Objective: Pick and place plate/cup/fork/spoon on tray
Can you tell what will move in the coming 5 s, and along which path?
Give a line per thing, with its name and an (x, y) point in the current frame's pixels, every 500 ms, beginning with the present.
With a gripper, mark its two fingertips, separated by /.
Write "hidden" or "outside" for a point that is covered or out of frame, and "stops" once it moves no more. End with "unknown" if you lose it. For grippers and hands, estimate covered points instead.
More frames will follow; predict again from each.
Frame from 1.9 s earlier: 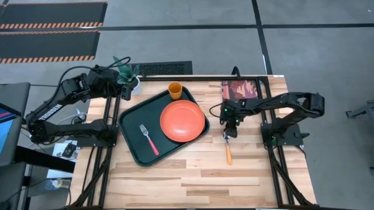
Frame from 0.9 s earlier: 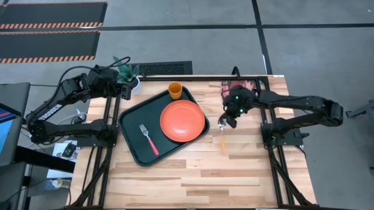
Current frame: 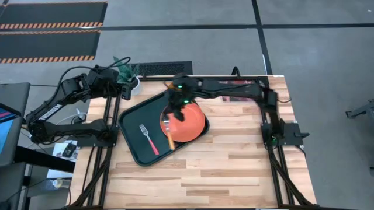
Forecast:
spoon with orange handle: (169, 134) (149, 142) (146, 144) (143, 145) (143, 141) stops
robot's left gripper: (126, 86)/(132, 88) (126, 86)/(132, 88) (126, 87)/(132, 88) (126, 86)/(132, 88) (126, 87)/(132, 88) (128, 96)/(134, 97) (147, 124)/(150, 127) (151, 131)/(151, 131) (148, 144)/(148, 144) (151, 149)/(151, 149) (155, 154)/(155, 154)
robot's right gripper: (164, 114)/(164, 114) (143, 123)/(143, 123) (139, 128)/(139, 128) (138, 127)/(138, 126) (138, 129)/(137, 122) (166, 118)/(165, 111) (208, 104)/(208, 97) (225, 90)/(226, 84) (225, 95)/(226, 89) stops

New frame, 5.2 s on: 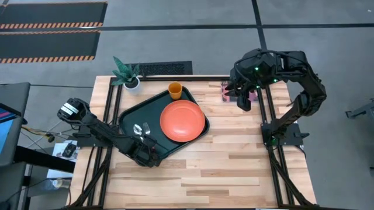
robot's left gripper: (156, 154)/(156, 154) (156, 151)/(156, 151) (153, 153)/(153, 153) (153, 154)/(153, 154) (154, 150)/(154, 150) (156, 151)/(156, 151) (158, 148)/(158, 148) (158, 123)/(158, 123) (135, 102)/(135, 102) (132, 114)/(132, 114) (140, 125)/(140, 125)
robot's right gripper: (225, 95)/(226, 89) (225, 95)/(226, 89) (225, 95)/(226, 89) (225, 95)/(226, 89) (225, 95)/(226, 89) (225, 95)/(226, 89) (225, 95)/(226, 89) (240, 89)/(240, 83) (266, 87)/(266, 81) (258, 103)/(257, 98) (241, 109)/(240, 106)

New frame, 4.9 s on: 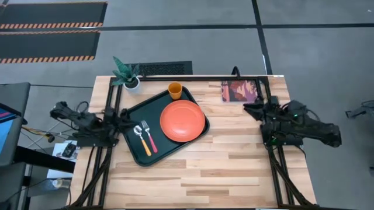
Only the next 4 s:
robot's left gripper: (137, 123)/(137, 123) (141, 125)/(141, 125) (144, 126)/(144, 126) stops
robot's right gripper: (244, 107)/(243, 104) (233, 116)/(233, 113) (232, 121)/(232, 117) stops

